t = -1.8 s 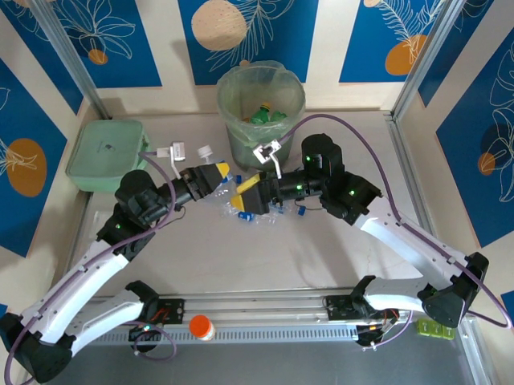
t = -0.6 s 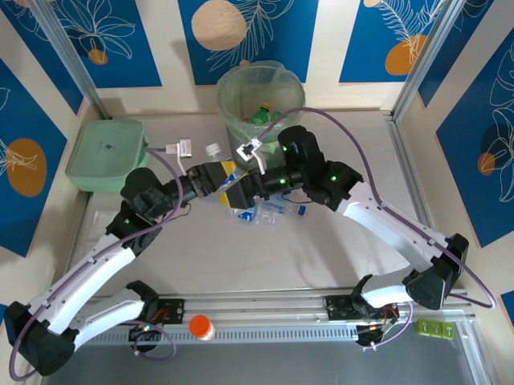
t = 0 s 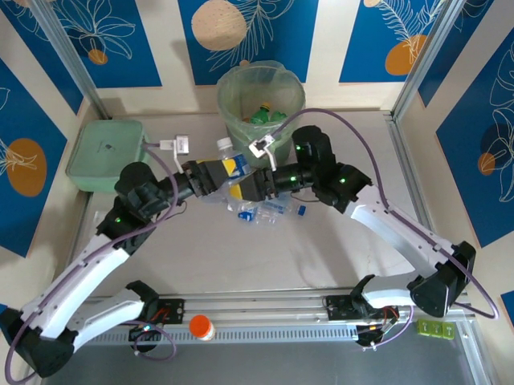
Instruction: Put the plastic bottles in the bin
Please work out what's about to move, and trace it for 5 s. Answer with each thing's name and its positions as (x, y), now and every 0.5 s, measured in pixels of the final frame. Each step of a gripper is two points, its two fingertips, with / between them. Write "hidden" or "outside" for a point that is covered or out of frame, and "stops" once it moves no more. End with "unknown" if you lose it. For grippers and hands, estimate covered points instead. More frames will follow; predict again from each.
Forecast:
blue-label bottle with white cap: (235, 172) (258, 104) (262, 88) hidden hidden hidden hidden hidden hidden hidden hidden
clear bottle with green label: (315, 186) (315, 186) (315, 186) (315, 186) (315, 186) (315, 186) (315, 186) (315, 186) (314, 189) (315, 197) (319, 204)
blue-label bottle with white cap: (253, 212) (253, 212) (253, 212) (253, 212) (253, 212) (253, 212) (253, 212) (253, 212) (252, 215) (247, 222) (242, 228)
light-blue-label bottle with blue cap: (278, 201) (278, 201) (278, 201) (278, 201) (278, 201) (278, 201) (278, 201) (278, 201) (276, 204) (274, 208) (272, 211)
robot's left gripper: (223, 161)/(234, 162) (178, 165)/(205, 170) (185, 182)/(213, 189) (180, 180)/(208, 187) (174, 179)/(204, 184) (174, 182)/(203, 183) (180, 197)/(206, 193) (193, 190)/(219, 192) (187, 190)/(214, 196) stops
robot's right gripper: (231, 190)/(236, 187) (262, 119)/(271, 120) (248, 82)/(259, 85) (243, 110)/(258, 115) (244, 109)/(264, 114) (261, 84)/(282, 87) (299, 143)/(320, 145) (305, 166)/(327, 170) (294, 176)/(318, 175) (297, 188)/(314, 186) (301, 192)/(321, 190)

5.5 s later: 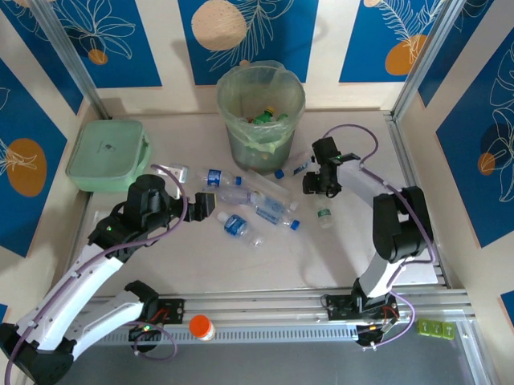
clear bottle with green label: (322, 202) (318, 177) (313, 152) (280, 97) (267, 92) (257, 105) (252, 113) stops
robot's left gripper: (183, 189)/(211, 194) (179, 189)/(207, 191) (181, 185)/(209, 186) (178, 187)/(205, 186) (178, 186)/(205, 185) (179, 185)/(206, 184) (179, 184)/(206, 183) (179, 189)/(205, 186) (190, 218)/(211, 201) (214, 230)/(231, 209) (226, 235)/(242, 215)
robot's right gripper: (311, 190)/(325, 189) (316, 158)/(331, 160) (306, 126)/(319, 130) (272, 69)/(283, 76) (266, 67)/(274, 76) (246, 89)/(257, 96) (247, 89)/(263, 100) (263, 69)/(284, 75) (292, 160)/(314, 161) (310, 196)/(330, 198) (315, 199)/(334, 203)

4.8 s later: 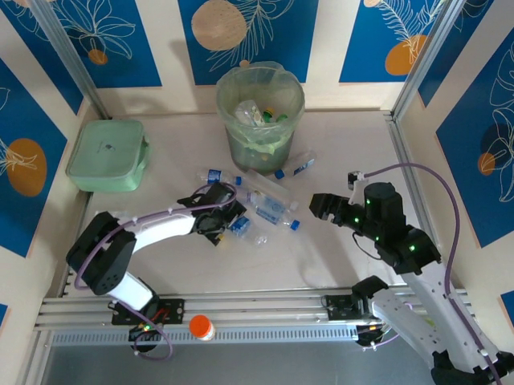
blue-label bottle with white cap: (244, 229) (244, 225) (243, 222) (241, 204) (247, 134) (261, 95) (272, 95) (270, 105) stops
robot's left gripper: (223, 235)/(241, 215) (229, 230)/(242, 216) (230, 224)/(241, 212) (229, 192)/(243, 186) (234, 108)/(249, 109) (252, 71)/(264, 67) (264, 87)/(277, 80) (256, 86)/(276, 77) (241, 72)/(263, 67) (210, 166)/(231, 164) (180, 187)/(205, 192)
robot's right gripper: (313, 198)/(333, 201) (314, 201)/(333, 206) (311, 202)/(329, 207) (308, 200)/(326, 204) (310, 194)/(329, 199) (306, 191)/(325, 196) (304, 190)/(323, 195) (307, 191)/(325, 196) (304, 196)/(324, 199) (283, 205)/(306, 200) (271, 210)/(294, 203)

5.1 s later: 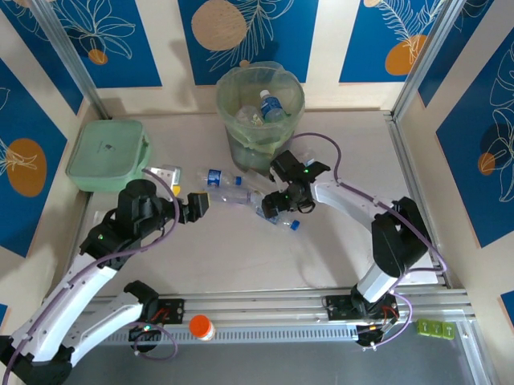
light-blue-label bottle with blue cap: (272, 211) (271, 212) (270, 213) (269, 215) (269, 210) (269, 169) (278, 123) (283, 88) (271, 102) (260, 116) (258, 116)
robot's left gripper: (180, 188)/(205, 193) (177, 187)/(203, 194) (177, 187)/(203, 194) (177, 187)/(203, 194) (178, 187)/(204, 193) (184, 174)/(210, 177) (185, 182)/(210, 186) (185, 181)/(211, 185) (183, 180)/(209, 182) (177, 178)/(203, 178) (171, 181)/(199, 178)
robot's right gripper: (271, 212)/(294, 205) (270, 217)/(292, 205) (265, 222)/(283, 211) (265, 222)/(277, 214) (267, 224)/(278, 215) (268, 164)/(281, 158) (279, 74)/(290, 75) (274, 92)/(286, 92) (265, 102)/(286, 98) (260, 92)/(285, 86) (261, 139)/(287, 131)

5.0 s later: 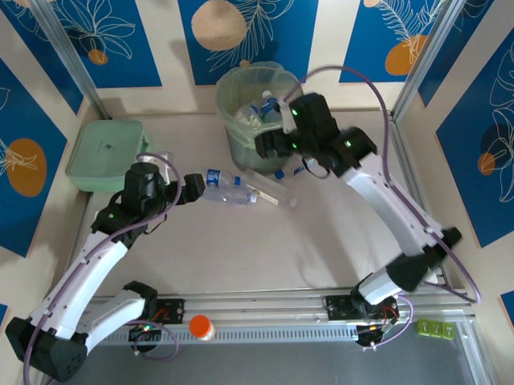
unlabelled clear bottle with white cap: (229, 195) (229, 195) (229, 195) (229, 195) (230, 195) (225, 198) (218, 195) (217, 161) (231, 113) (254, 94) (271, 92)
robot's left gripper: (171, 182)/(199, 178) (179, 204)/(201, 184) (199, 202)/(215, 183) (211, 198)/(224, 182) (213, 199)/(224, 185) (212, 203)/(221, 193) (206, 194)/(216, 183) (199, 156)/(211, 149) (226, 84)/(238, 77) (249, 71)/(256, 61) (261, 87)/(273, 75)
robot's right gripper: (262, 140)/(288, 133) (295, 176)/(318, 176) (301, 181)/(322, 180) (300, 183)/(322, 182) (301, 183)/(323, 182) (301, 184)/(323, 182) (296, 183)/(317, 181) (298, 178)/(319, 176) (305, 174)/(326, 174) stops

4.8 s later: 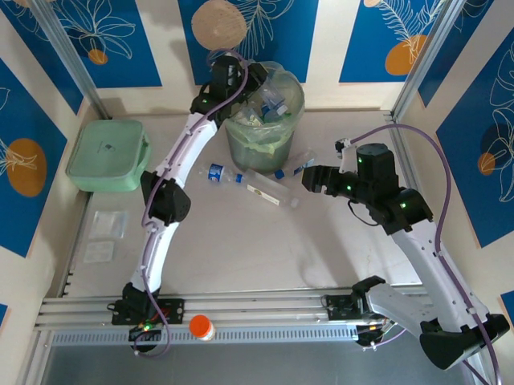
unlabelled clear bottle with white cap: (267, 91) (278, 95) stops
clear Pepsi bottle with blue cap: (296, 164) (296, 164) (296, 164) (296, 164) (296, 164) (296, 164) (296, 164) (296, 166) (304, 168) (320, 164) (304, 185)
robot's left gripper: (256, 81)/(264, 73) (259, 89)/(274, 76) (242, 86)/(264, 72) (196, 105)/(225, 94) (169, 167)/(198, 160) (162, 178)/(192, 172) (157, 177)/(188, 171) (157, 177)/(188, 170) (160, 175)/(191, 169) (193, 173)/(221, 175) (255, 195)/(276, 205)
robot's right gripper: (306, 173)/(328, 173) (308, 174)/(330, 174) (310, 175)/(332, 175) (306, 174)/(328, 175) (291, 169)/(310, 174) (305, 140)/(317, 157) (302, 146)/(311, 167) (298, 157)/(306, 173) (308, 164)/(313, 174) (324, 154)/(331, 166) (306, 170)/(315, 181)

